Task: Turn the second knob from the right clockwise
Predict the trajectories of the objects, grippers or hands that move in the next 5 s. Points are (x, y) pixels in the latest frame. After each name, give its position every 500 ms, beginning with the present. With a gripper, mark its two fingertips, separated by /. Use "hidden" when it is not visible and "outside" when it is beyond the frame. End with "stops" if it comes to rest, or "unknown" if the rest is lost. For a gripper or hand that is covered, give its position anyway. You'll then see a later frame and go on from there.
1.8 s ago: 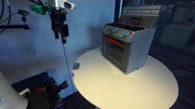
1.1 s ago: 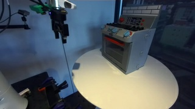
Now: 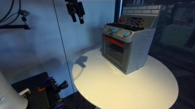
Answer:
gripper: (82, 24)/(75, 23) (97, 21)/(90, 21) (103, 24)/(96, 23) (104, 24)/(98, 22) (111, 26)/(105, 24) (116, 29)/(109, 26) (118, 31)/(112, 28) (118, 31)/(113, 28) (118, 31)/(114, 29) stops

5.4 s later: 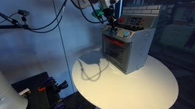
gripper: (116, 31)/(114, 29) (115, 30)/(114, 29) (115, 30)/(114, 29) (115, 30)/(114, 29) (115, 30)/(115, 29) (115, 30)/(115, 29) (115, 30)/(115, 29) (116, 28)/(116, 25) (116, 21)/(117, 13) (111, 19)/(112, 11) (103, 19)/(104, 12)

